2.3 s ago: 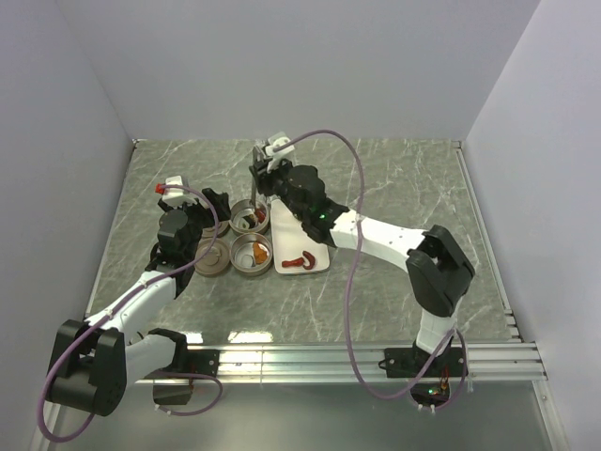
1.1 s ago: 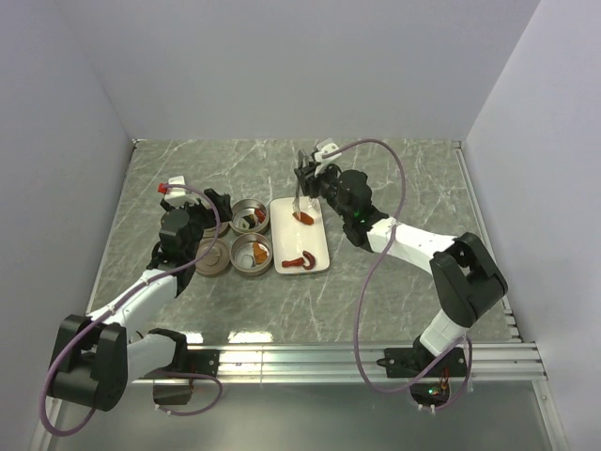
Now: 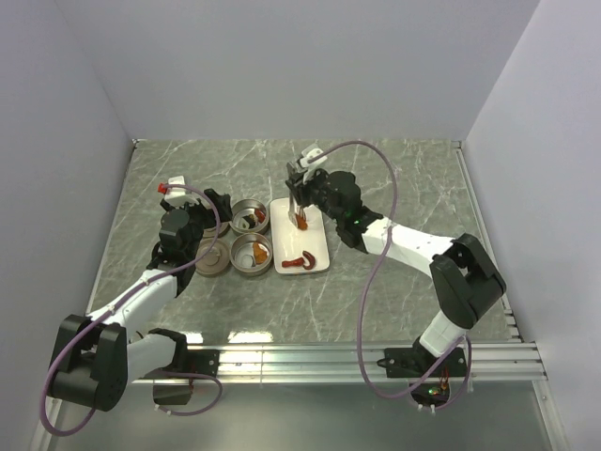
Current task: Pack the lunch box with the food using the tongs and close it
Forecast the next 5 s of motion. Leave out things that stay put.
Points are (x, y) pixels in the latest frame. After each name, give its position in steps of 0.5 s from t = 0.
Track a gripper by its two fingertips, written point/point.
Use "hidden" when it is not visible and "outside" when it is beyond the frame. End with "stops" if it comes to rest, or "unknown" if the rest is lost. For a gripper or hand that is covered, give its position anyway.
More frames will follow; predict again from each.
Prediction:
metal tongs: (295, 195) (270, 206) (256, 214) (245, 223) (241, 226) (244, 225) (259, 222) (284, 227) (286, 237) stops
orange chicken wing: (300, 222) (277, 229) (267, 234) (258, 242) (256, 248) stops
robot's right gripper: (286, 181)/(293, 176) (260, 196)/(266, 189) (244, 208)/(249, 200) (232, 215)/(237, 206) (228, 220)/(233, 210) (227, 221)/(233, 208) (247, 212)/(256, 199) (275, 219)/(284, 207) (276, 230)/(284, 218) (276, 233)/(284, 222) (279, 228)/(284, 222)

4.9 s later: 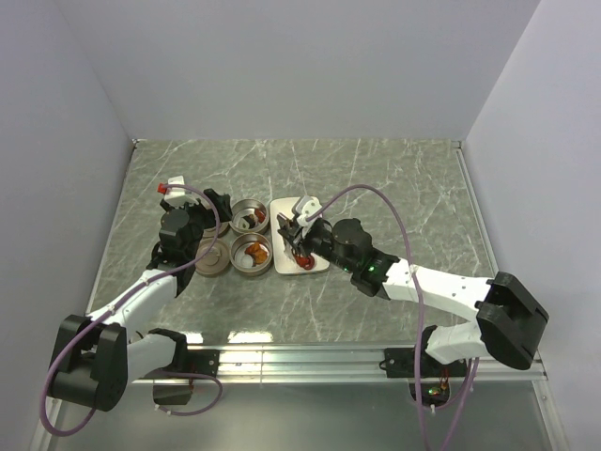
metal tongs: (289, 239) (288, 233) (268, 193) (249, 183) (245, 179) (245, 179) (265, 184) (289, 200) (307, 221) (308, 227) (304, 226)
red sausage: (301, 260) (301, 257) (275, 220) (259, 211) (257, 209) stops
robot's right gripper: (279, 229)/(284, 222) (278, 222)/(283, 216) (258, 183)/(263, 177) (236, 173)/(241, 167) (237, 170)/(241, 164) (234, 171)/(241, 161) (251, 176)/(259, 166) (282, 183)/(292, 176) (302, 204)/(311, 199) (302, 211)/(311, 207) (302, 211)/(309, 207)

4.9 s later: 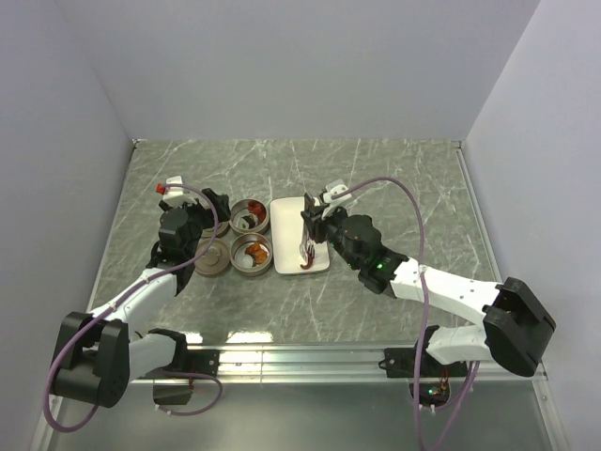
metal tongs: (307, 228) (284, 212) (258, 216) (243, 221) (240, 224) (241, 225) (245, 220) (247, 219) (245, 223) (248, 224) (279, 218)
curved dark red food piece: (308, 260) (284, 242) (265, 244) (254, 248) (253, 255) (254, 255) (253, 254) (251, 254) (248, 256) (241, 257) (240, 257)
robot's right gripper: (302, 211)/(309, 208) (283, 197)/(290, 192) (245, 205)/(251, 199) (229, 207)/(234, 200) (228, 215)/(234, 205) (228, 216)/(236, 204) (235, 210)/(243, 198) (237, 210)/(245, 199) (233, 215)/(241, 204) (235, 215)/(242, 205) (270, 207)/(279, 199)

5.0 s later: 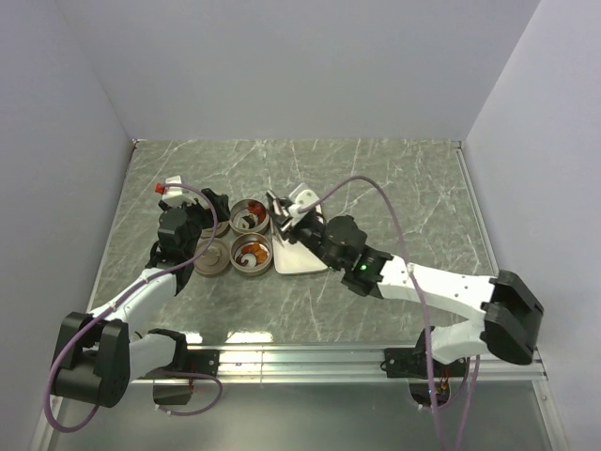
metal tongs: (277, 218) (324, 228) (354, 236) (358, 238) (355, 233) (353, 229) stops
robot's left gripper: (197, 202)/(226, 196) (196, 202)/(224, 195) (194, 202)/(222, 194) (194, 201)/(222, 194) (194, 202)/(222, 194) (197, 205)/(224, 198) (197, 205)/(224, 198) (197, 205)/(224, 198) (196, 205)/(224, 198) (194, 206)/(224, 205) (195, 209)/(221, 210)
robot's right gripper: (267, 208)/(276, 200) (326, 206)/(337, 201) (358, 217)/(370, 216) (357, 219)/(367, 218) (345, 199)/(354, 199) (343, 202)/(353, 202) (342, 203)/(356, 203) (342, 200)/(360, 200) (344, 174)/(364, 174) (338, 171)/(357, 168) (344, 171)/(363, 167)

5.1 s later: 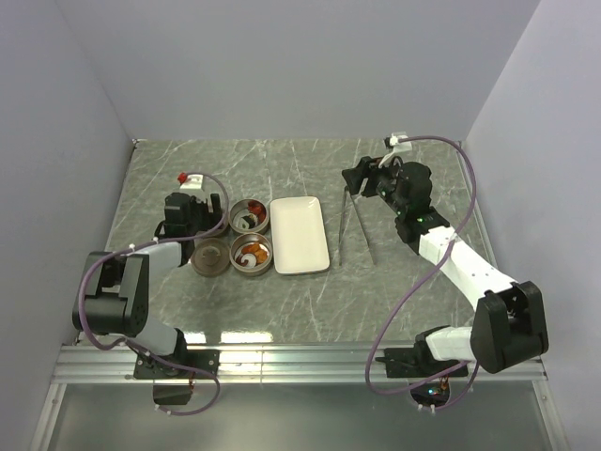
round brown lid: (211, 221) (211, 221) (211, 221) (211, 221) (211, 217) (215, 202) (231, 206) (243, 209) (249, 211) stops
robot's left gripper: (196, 210)/(221, 211) (197, 219)/(221, 219) (199, 221)/(219, 221) (200, 219)/(206, 219) (199, 218)/(201, 218) (202, 202)/(203, 202) (222, 199)/(224, 200) (232, 208)/(233, 209) (237, 208)/(238, 208) stops

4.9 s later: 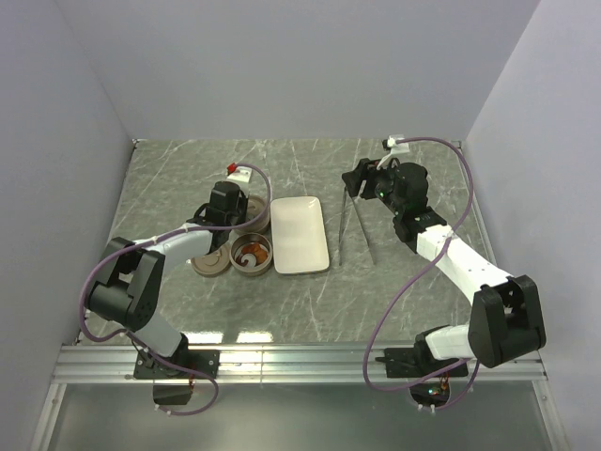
round brown lid: (211, 257) (211, 257) (211, 257) (211, 257) (211, 257) hidden hidden hidden hidden (200, 249) (212, 238)
robot's left gripper: (241, 208)/(242, 209) (237, 208)/(248, 211) (225, 206)/(240, 207) (205, 228)/(231, 225) (190, 251)/(214, 237) (200, 260)/(218, 244) (207, 256)/(223, 241) (208, 252)/(218, 241) (213, 249)/(214, 247) (206, 240)/(206, 239) (215, 230)/(216, 230)

